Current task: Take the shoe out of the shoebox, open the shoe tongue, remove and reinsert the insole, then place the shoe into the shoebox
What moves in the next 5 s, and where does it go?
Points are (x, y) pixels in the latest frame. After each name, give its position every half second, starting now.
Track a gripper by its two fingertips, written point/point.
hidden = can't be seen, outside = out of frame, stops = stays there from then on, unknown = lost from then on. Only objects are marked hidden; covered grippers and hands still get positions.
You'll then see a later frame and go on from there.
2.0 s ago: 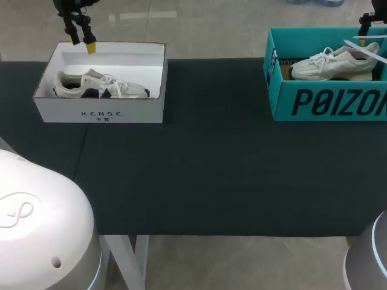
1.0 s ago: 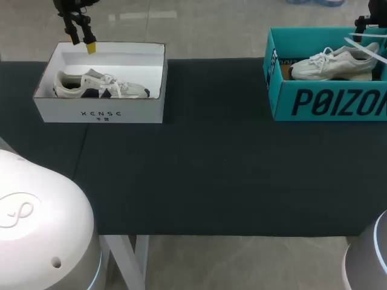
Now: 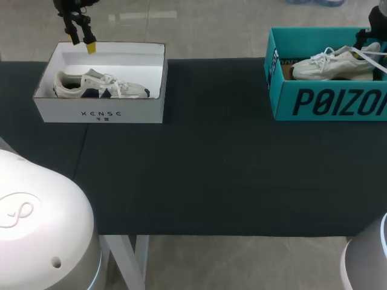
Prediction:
white sneaker: (337, 65) (337, 65) (337, 65) (337, 65) (337, 65) (337, 65) (336, 65) (335, 57) (330, 40) (325, 23) (328, 15)
right gripper: (356, 59)/(382, 66) (357, 59)/(383, 66) (360, 57)/(384, 63) (364, 55)/(385, 62) (366, 56)/(385, 62) (369, 58)/(383, 62) (374, 57)/(378, 58) (377, 44)/(382, 45) outside outside outside

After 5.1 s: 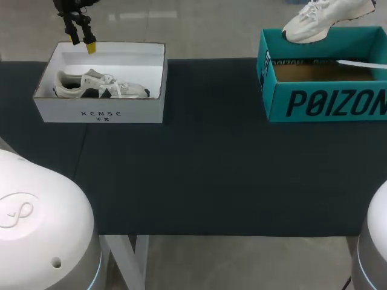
white sneaker: (329, 13) (309, 14) (282, 14) (256, 28) (228, 36) (213, 51) (204, 58) (206, 61) (207, 66) (209, 86) (215, 115)
right gripper: outside outside outside (300, 7)/(307, 10) (274, 21)/(281, 24) (261, 37)/(266, 41) (252, 47)/(258, 51) (254, 51)/(259, 55) (255, 54)/(260, 59) (256, 76)/(262, 80) (261, 102)/(267, 106)

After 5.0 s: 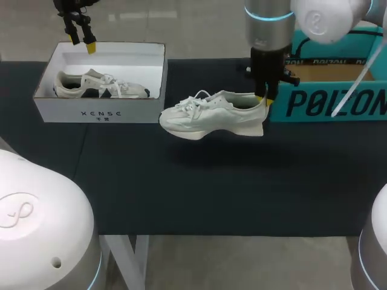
white sneaker: (215, 115) (224, 133) (228, 151) (231, 157) stops
right gripper: (261, 102)/(267, 106) (270, 122)/(276, 125) (273, 138)/(279, 141) (265, 140)/(282, 146) (245, 125)/(278, 134) (244, 123)/(277, 125) (255, 130)/(282, 122) (288, 115)/(272, 132) (285, 117)/(284, 141) (292, 112)/(293, 137) (298, 107)/(302, 133)

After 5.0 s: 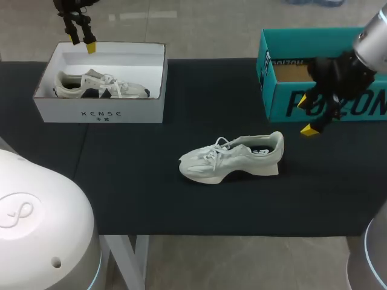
right gripper: (298, 107)/(302, 133) (301, 115)/(302, 145) (301, 125)/(302, 154) (293, 135)/(295, 161) (286, 136)/(291, 161) (281, 137)/(286, 161) (276, 138)/(280, 162) (271, 139)/(274, 163) (266, 139)/(268, 163) (263, 141)/(264, 163) (261, 147)/(261, 167)

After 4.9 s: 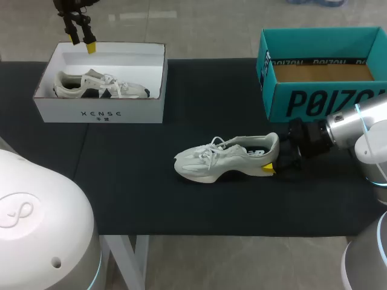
left gripper: (74, 44)/(92, 53) (74, 44)/(92, 53) (74, 44)/(92, 53) (74, 44)/(92, 53) (74, 44)/(92, 53) (73, 47)/(95, 53) (71, 50)/(99, 54) (77, 56)/(104, 60) (78, 60)/(106, 64) stops

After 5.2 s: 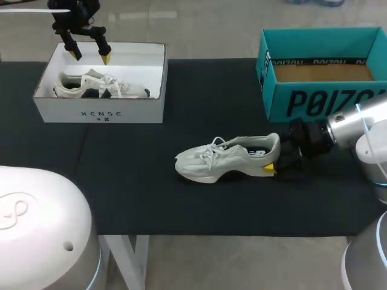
left gripper: (78, 60)/(106, 65) (78, 60)/(106, 65) (78, 60)/(106, 65) (78, 60)/(106, 65) (84, 58)/(115, 63) (93, 56)/(127, 60) (106, 69)/(141, 74) (108, 72)/(143, 77) (112, 82)/(149, 84) (118, 92)/(156, 91) (125, 98)/(163, 94)

